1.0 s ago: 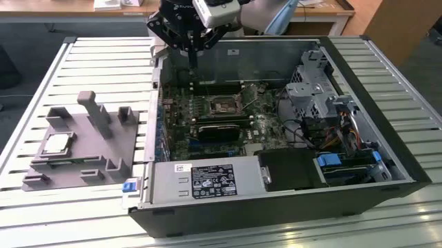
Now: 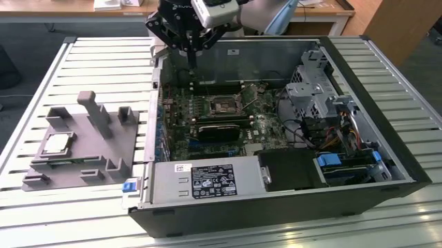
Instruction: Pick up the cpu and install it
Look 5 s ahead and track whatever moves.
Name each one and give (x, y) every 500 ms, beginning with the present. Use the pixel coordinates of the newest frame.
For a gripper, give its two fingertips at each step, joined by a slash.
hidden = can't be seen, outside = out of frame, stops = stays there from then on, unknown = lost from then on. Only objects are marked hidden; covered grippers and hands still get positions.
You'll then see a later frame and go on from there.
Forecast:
gripper: (194, 82)/(193, 82) (191, 83)/(191, 83) (189, 83)/(188, 83) (186, 83)/(186, 83) (184, 83)/(184, 83) (181, 84)/(181, 84) (178, 84)/(178, 84) (176, 84)/(176, 84) (174, 84)/(173, 84) (172, 85)/(171, 85) (170, 85)/(170, 85)

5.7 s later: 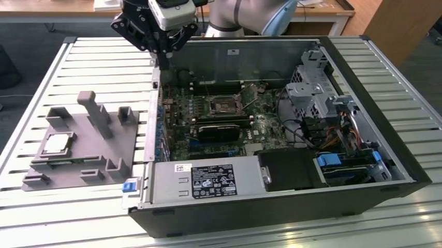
gripper: (167, 85)/(167, 85) (165, 85)/(165, 86) (163, 86)/(163, 86) (161, 86)/(160, 86) (158, 86)/(158, 86) (156, 87)/(155, 87) (153, 87)/(153, 87) (151, 87)/(150, 87) (148, 87)/(148, 87) (146, 88)/(146, 88) (144, 88)/(143, 88)

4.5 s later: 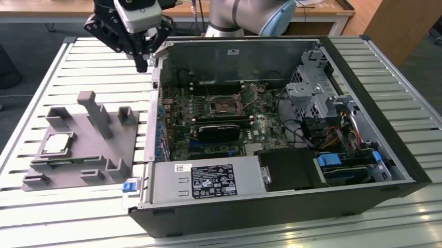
gripper: (146, 88)/(146, 88) (144, 88)/(143, 88) (140, 88)/(140, 89) (137, 89)/(137, 89) (135, 89)/(135, 89) (133, 89)/(132, 89) (130, 90)/(130, 90) (128, 90)/(127, 90) (126, 90)/(125, 90) (124, 91)/(123, 91) (121, 91)/(121, 91)

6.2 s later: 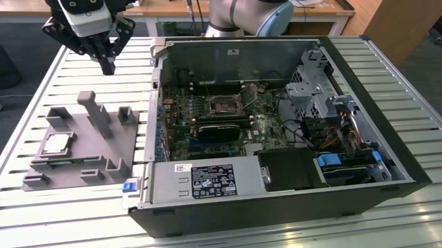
gripper: (115, 92)/(114, 92) (111, 92)/(110, 92) (107, 92)/(107, 92) (104, 93)/(104, 93) (101, 93)/(101, 93) (98, 93)/(98, 93) (95, 94)/(94, 94) (92, 94)/(91, 94) (89, 94)/(89, 94) (87, 94)/(86, 94) (84, 95)/(84, 95)

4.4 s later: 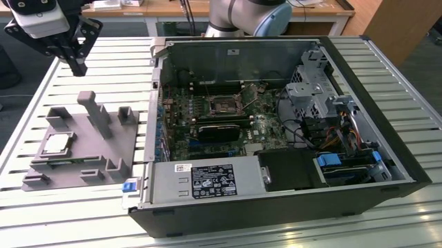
gripper: (87, 94)/(87, 94) (85, 95)/(84, 95) (82, 95)/(82, 95) (79, 95)/(79, 95) (76, 96)/(75, 96) (72, 96)/(72, 96) (68, 97)/(68, 97) (65, 97)/(64, 97) (61, 97)/(61, 97) (58, 98)/(58, 98) (54, 98)/(54, 98)

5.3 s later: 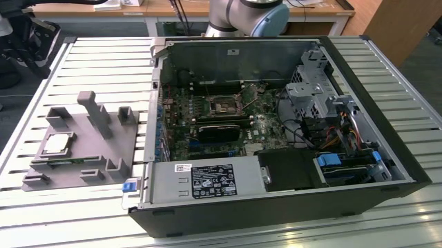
gripper: (52, 98)/(51, 98) (46, 99)/(46, 99) (41, 100)/(41, 100) (32, 101)/(32, 101) (23, 102)/(23, 102) (19, 103)/(18, 103) (15, 103)/(15, 103) stops

